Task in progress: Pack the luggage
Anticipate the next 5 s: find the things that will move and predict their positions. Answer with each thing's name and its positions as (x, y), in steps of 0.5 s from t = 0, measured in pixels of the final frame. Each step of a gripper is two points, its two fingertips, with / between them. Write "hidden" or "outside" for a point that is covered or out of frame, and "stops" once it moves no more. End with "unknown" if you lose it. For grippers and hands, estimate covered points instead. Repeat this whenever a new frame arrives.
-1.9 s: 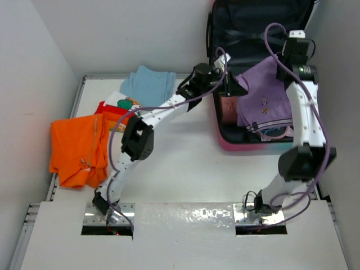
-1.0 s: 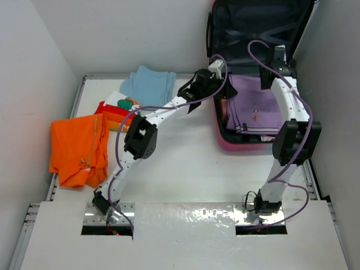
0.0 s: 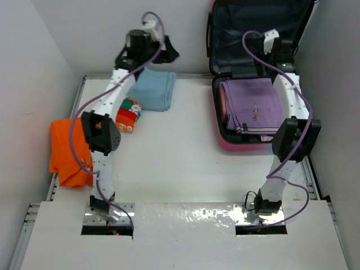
light blue folded garment: (148, 89) (148, 89) (148, 89) (148, 89) (148, 89) (155, 93) (175, 113) (178, 130) (178, 141) (177, 133) (175, 118)
rainbow cartoon-print garment: (119, 113) (119, 113) (119, 113) (119, 113) (119, 113) (120, 115) (125, 121) stops
robot's left gripper: (166, 55)/(179, 55) (104, 62)/(119, 59) (101, 61)/(115, 60) (119, 82)/(132, 81) (119, 89)/(132, 88) (119, 86)/(132, 86) (136, 86)/(148, 89) (152, 128)/(166, 132) (156, 135)/(164, 138) (162, 138)/(164, 138) (164, 116)/(165, 117)
robot's right gripper: (263, 69)/(285, 62) (283, 60)/(308, 53) (283, 67)/(308, 57) (164, 72)/(179, 67) (160, 88)/(171, 96) (166, 96)/(166, 97) (194, 112)/(196, 113) (198, 142)/(200, 142) (193, 150)/(210, 146) (191, 142)/(193, 142) (187, 123)/(189, 122)

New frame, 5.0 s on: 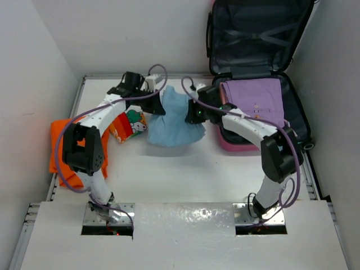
light blue folded garment: (175, 118) (216, 86) (260, 105) (259, 107) stops
rainbow cartoon-print garment: (125, 121) (125, 121) (125, 121) (125, 121) (125, 121) (126, 122) (141, 126) (170, 133) (172, 134) (172, 124) (181, 94)
robot's left gripper: (164, 113)/(165, 113) (207, 80)/(209, 81) (237, 102)/(241, 105) (200, 60)/(217, 68) (92, 75)/(103, 75) (100, 91)/(110, 91) (106, 95)/(116, 95) (143, 137)/(155, 137) (158, 138)/(165, 136) (164, 128)/(166, 128) (171, 98)/(172, 98)
robot's right gripper: (187, 120)/(190, 119) (245, 83)/(248, 83) (274, 104)/(286, 106) (241, 76)/(264, 70) (143, 101)/(159, 100) (130, 115)/(140, 118) (146, 131)/(147, 131) (181, 141)/(182, 141) (179, 140)/(180, 140) (177, 131)/(178, 131) (181, 105)/(181, 105)

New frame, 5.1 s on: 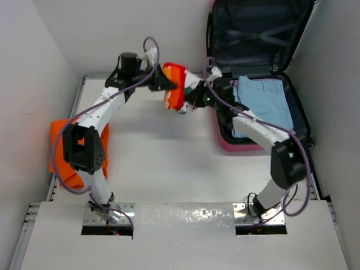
rainbow cartoon-print garment: (182, 88) (245, 75) (260, 96) stops
orange zippered garment: (79, 150) (79, 150) (79, 150) (79, 150) (79, 150) (79, 150) (79, 150) (90, 149) (131, 147) (168, 146) (175, 142)
robot's left gripper: (176, 88)/(177, 88) (252, 79)/(252, 79) (246, 99)/(247, 100) (240, 91)/(253, 97) (209, 61)/(224, 67) (48, 100)/(68, 93) (51, 150)/(69, 141) (70, 147)/(73, 145) (130, 134)/(132, 137) (186, 118)/(180, 135) (159, 105)/(169, 120)
robot's right gripper: (185, 97)/(185, 97) (262, 86)/(263, 86) (264, 107)/(275, 110) (269, 91)/(290, 95) (226, 66)/(248, 62) (151, 121)/(165, 113) (136, 133)/(149, 123) (138, 133)/(150, 124) (157, 138)/(170, 131) (193, 111)/(211, 105) (177, 83)/(184, 81)

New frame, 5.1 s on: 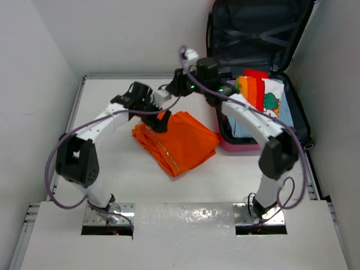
orange zippered garment: (177, 142) (177, 142) (177, 142) (177, 142) (178, 141) (181, 140) (178, 136) (169, 131) (164, 130) (161, 129) (160, 129)
robot's left gripper: (153, 118)/(166, 129) (152, 142)/(166, 146) (143, 105)/(156, 117) (153, 98)/(159, 115) (151, 131)/(165, 140) (151, 161)/(167, 152) (161, 147)/(163, 146) (145, 137)/(148, 137) (143, 134)/(145, 135) stops
robot's right gripper: (170, 89)/(175, 87) (162, 105)/(170, 101) (168, 113)/(183, 105) (174, 107)/(192, 101) (195, 70)/(215, 66) (186, 110)/(203, 106) (184, 121)/(200, 116) (175, 138)/(191, 137) (180, 127)/(197, 128) (166, 126)/(181, 129) (170, 130)/(172, 131)

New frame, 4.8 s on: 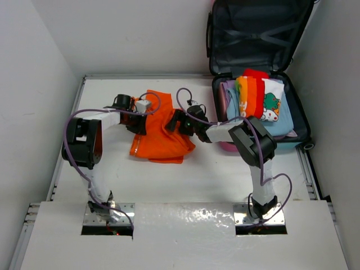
light blue folded garment: (260, 108) (260, 108) (260, 108) (260, 108) (260, 108) (260, 108) (260, 108) (260, 108) (260, 108) (260, 108) (253, 107)
orange zippered garment: (160, 128) (159, 130) (165, 117) (201, 83) (252, 82) (263, 94) (262, 95) (262, 97) (262, 97) (261, 96) (255, 96)
robot's left gripper: (142, 133)/(144, 134) (142, 134)/(145, 135) (146, 123)/(148, 124) (181, 93)/(183, 94) (234, 82)/(236, 84) (231, 88)/(244, 94) (222, 75)/(239, 83) (190, 47)/(208, 52) (167, 55)/(186, 60) (162, 62)/(181, 67) (146, 63)/(165, 65)
robot's right gripper: (166, 128)/(178, 131) (168, 129)/(172, 130) (170, 115)/(173, 116) (202, 85)/(207, 86) (274, 75)/(279, 77) (276, 88)/(293, 95) (277, 74)/(300, 76) (236, 64)/(238, 63) (210, 118)/(219, 114) (214, 119)/(223, 116) (208, 116)/(209, 116)

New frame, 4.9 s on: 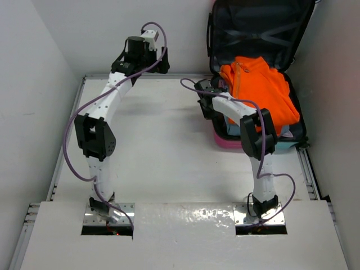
light blue folded garment: (257, 106) (239, 109) (213, 118) (205, 121) (202, 121) (202, 121) (202, 121) (202, 124) (201, 128) (200, 133) hidden
orange zippered garment: (259, 95) (242, 97) (216, 105) (206, 109) (204, 110) (204, 110) (204, 110) (204, 112) (202, 116) (201, 123) (201, 126)
pink and teal suitcase: (259, 74) (249, 76) (229, 79) (215, 81) (212, 82) (212, 82) (212, 82) (212, 83) (210, 88) (204, 113) (202, 122)
robot's left gripper: (150, 63)/(169, 66) (127, 62)/(147, 62) (117, 63)/(136, 62) (119, 60)/(138, 60) (114, 55)/(133, 56) (138, 95)/(149, 99) (146, 112)/(157, 116) (145, 107)/(156, 110) (126, 84)/(138, 85) (107, 73)/(119, 73) (135, 64)/(146, 66)
robot's right gripper: (211, 118)/(212, 118) (200, 113)/(201, 112) (166, 120)/(169, 119) (143, 128)/(156, 115) (179, 61)/(182, 59) (247, 47)/(257, 48) (255, 36)/(264, 38) (250, 44)/(251, 44) (252, 50)/(253, 49) (233, 112)/(252, 102) (237, 158)/(256, 146)

